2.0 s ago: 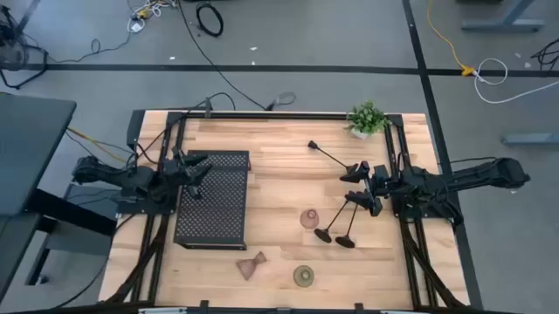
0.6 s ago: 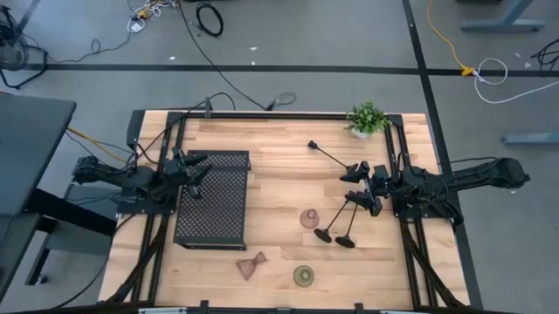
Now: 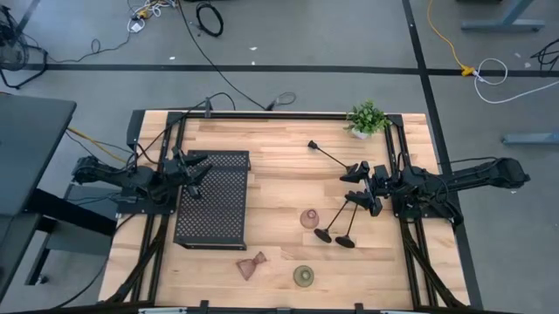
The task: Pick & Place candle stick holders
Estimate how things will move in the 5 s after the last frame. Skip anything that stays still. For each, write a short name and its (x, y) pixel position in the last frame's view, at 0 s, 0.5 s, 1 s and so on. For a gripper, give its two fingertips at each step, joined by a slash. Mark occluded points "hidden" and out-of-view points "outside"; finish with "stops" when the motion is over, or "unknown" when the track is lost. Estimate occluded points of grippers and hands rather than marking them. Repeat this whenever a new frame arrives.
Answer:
left gripper: (208, 156)/(212, 165) (211, 164)/(214, 174) stops
right gripper: (339, 179)/(344, 196) (349, 160)/(354, 177) (347, 151)/(351, 167) (345, 142)/(348, 157) (342, 138)/(341, 152) (336, 144)/(328, 156) (335, 147)/(326, 158) (334, 149)/(325, 160) (335, 152)/(327, 162) stops

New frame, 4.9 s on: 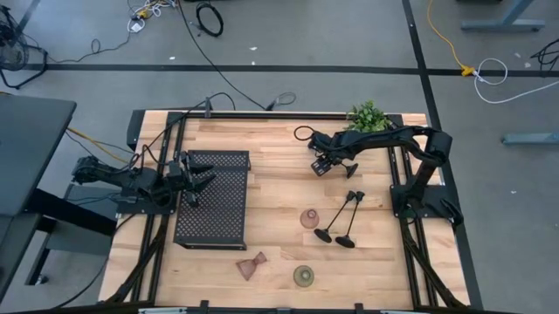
black metal candlestick holder: (333, 158) (332, 159) (332, 160) (313, 153) (285, 149) (261, 156) (251, 160) (247, 161) stops
left gripper: (214, 166)/(216, 174) (214, 166)/(216, 175) (214, 167)/(217, 176) (214, 167)/(217, 176) (214, 167)/(217, 176) (213, 167)/(214, 176) (209, 164)/(209, 173) (218, 164)/(218, 173) (236, 158)/(236, 169) (246, 153)/(244, 164) (249, 155)/(248, 160)
right gripper: (333, 154)/(328, 160) (332, 156)/(328, 159) (331, 156)/(328, 159) (310, 149)/(308, 152) (279, 145)/(279, 147) (252, 153)/(252, 155) (241, 158)/(241, 161) (237, 159)/(237, 161) stops

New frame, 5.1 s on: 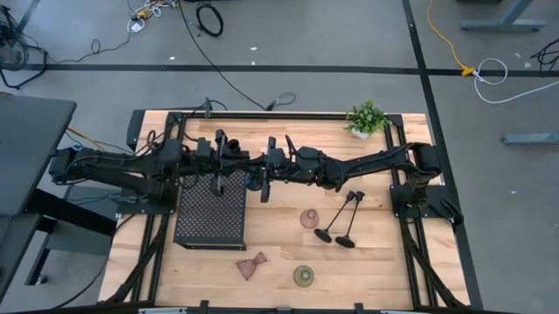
black metal candlestick holder: (245, 165) (236, 162) (227, 158) (218, 155) (190, 150) stops
left gripper: (249, 155)/(248, 159) (241, 153)/(240, 156) (233, 150)/(232, 153) (224, 147)/(224, 150) (193, 141)/(194, 144) (191, 146)/(192, 148) (190, 140)/(190, 143) (192, 139)/(193, 142) (194, 140)/(195, 143) (196, 143)/(199, 146) (192, 144)/(195, 152)
right gripper: (236, 162)/(236, 165) (237, 161)/(236, 169) (238, 160)/(236, 174) stops

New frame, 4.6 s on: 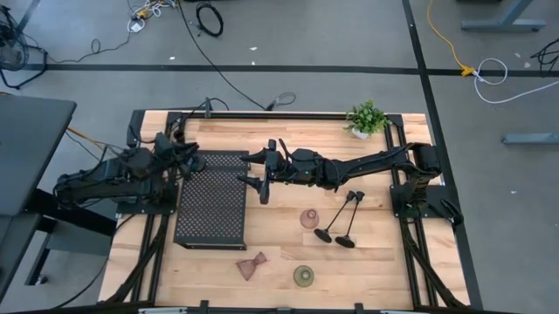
left gripper: (197, 143)/(199, 147) (191, 144)/(194, 153) (186, 146)/(189, 159) (181, 151)/(185, 167) (184, 170)/(183, 182) (200, 184)/(188, 200) (206, 188)/(195, 204) (210, 196)/(200, 212) (213, 203)/(204, 221) stops
right gripper: (239, 158)/(237, 177) (239, 158)/(237, 177) (239, 158)/(237, 178) (240, 159)/(237, 179) (246, 169)/(243, 188) (273, 185)/(269, 202) (299, 197)/(296, 213) (305, 202)/(302, 219) (310, 207)/(309, 225) stops

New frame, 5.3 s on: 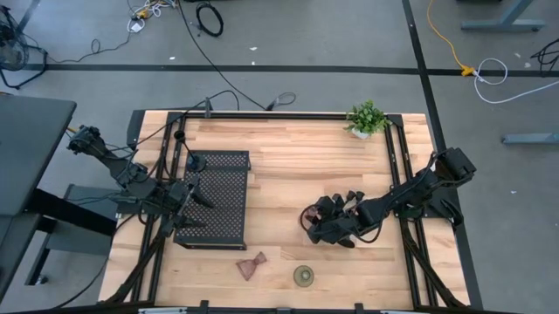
pink glass candle holder: (308, 218) (298, 216) (286, 213) (269, 206) (240, 209) (226, 208) (221, 208) (216, 207) (218, 204) (221, 205) (224, 205)
left gripper: (214, 207)/(205, 225) (215, 204)/(207, 223) (215, 201)/(208, 221) (215, 196)/(210, 216) (216, 193)/(211, 213) (216, 193)/(211, 213) (216, 193)/(211, 213) (218, 193)/(213, 213) (220, 195)/(218, 213) (223, 195)/(221, 211) (226, 194)/(225, 210)
right gripper: (308, 209)/(307, 219) (298, 206)/(296, 217) (287, 202)/(284, 214) (271, 194)/(268, 206) (244, 198)/(239, 209) (229, 197)/(225, 207) (224, 196)/(220, 207) (218, 196)/(215, 207) stops

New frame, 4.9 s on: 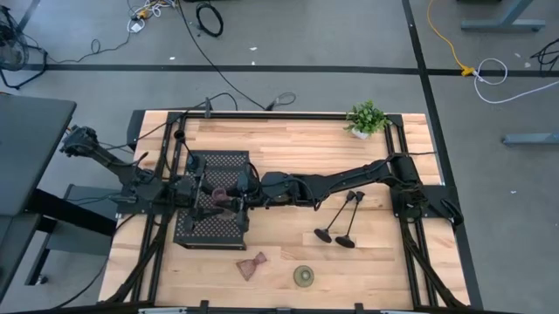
pink glass candle holder: (224, 205) (224, 205) (224, 205) (224, 207) (218, 217) (200, 232) (194, 231) (191, 229) stops
left gripper: (225, 194)/(224, 210) (227, 196)/(226, 209) (228, 198)/(227, 208) (229, 200)/(228, 208) (220, 209)/(219, 218) (204, 224)/(201, 235) (196, 222)/(194, 232) (192, 220)/(190, 230) (191, 219)/(190, 230) (192, 221)/(188, 235) (194, 218)/(187, 237)
right gripper: (217, 193)/(214, 204) (217, 192)/(214, 205) (217, 191)/(215, 206) (219, 186)/(216, 204) (231, 182)/(227, 201) (243, 184)/(238, 202) stops

